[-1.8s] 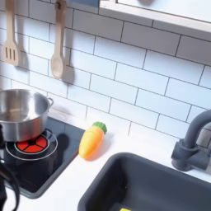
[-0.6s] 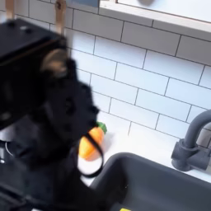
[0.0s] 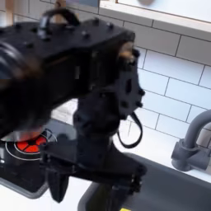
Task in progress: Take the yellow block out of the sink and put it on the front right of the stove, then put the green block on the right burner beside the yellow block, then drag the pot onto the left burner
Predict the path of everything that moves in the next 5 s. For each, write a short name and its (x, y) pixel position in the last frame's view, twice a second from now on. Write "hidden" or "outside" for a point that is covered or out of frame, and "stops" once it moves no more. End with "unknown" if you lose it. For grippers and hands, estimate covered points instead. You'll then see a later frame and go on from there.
gripper: (84, 197) (95, 197) (109, 191) (124, 176) (136, 169) (134, 173) (134, 173) (133, 174) (127, 189) (125, 201) (121, 209)

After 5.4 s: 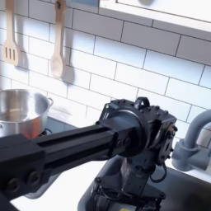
gripper: outside outside outside outside outside (125, 209) (137, 209) (137, 202) (133, 198) (130, 209) outside

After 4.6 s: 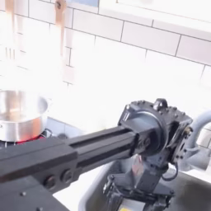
yellow block: (125, 209) (125, 209) (124, 209) (124, 209) (127, 209) (130, 207) (133, 204) (137, 198) (143, 183) (132, 172) (111, 173)
gripper: outside outside outside outside outside outside (132, 203) (138, 195) (147, 171) (133, 164) (112, 163)

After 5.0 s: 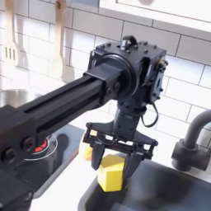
yellow block: (111, 173) (94, 170) (72, 166) (52, 163) (40, 160) (36, 162) (37, 166) (39, 166) (41, 166) stops
gripper: (112, 163) (92, 162) (70, 155) (48, 153) (34, 150) (33, 153) (36, 161) (42, 158) (42, 158) (40, 161) (36, 170)

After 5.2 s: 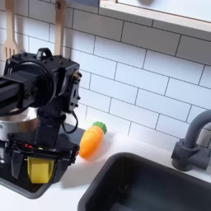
yellow block: (41, 166) (44, 163) (45, 158) (45, 156) (45, 156) (45, 155) (46, 153) (47, 151) stops
gripper: (38, 171) (42, 171) (43, 169) (41, 171) (39, 170) (46, 159) (53, 153) (51, 149) (51, 147) (48, 141) (49, 140)

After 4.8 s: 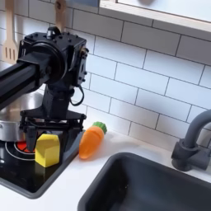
yellow block: (47, 151) (47, 151) (46, 152) (45, 151) (45, 148) (45, 147) (46, 152) (47, 159) (47, 164) (45, 162) (44, 162)
gripper: (48, 142) (49, 141) (46, 151) (45, 152) (47, 146) (48, 145) (48, 148) (49, 158) (47, 163) (44, 161) (43, 150)

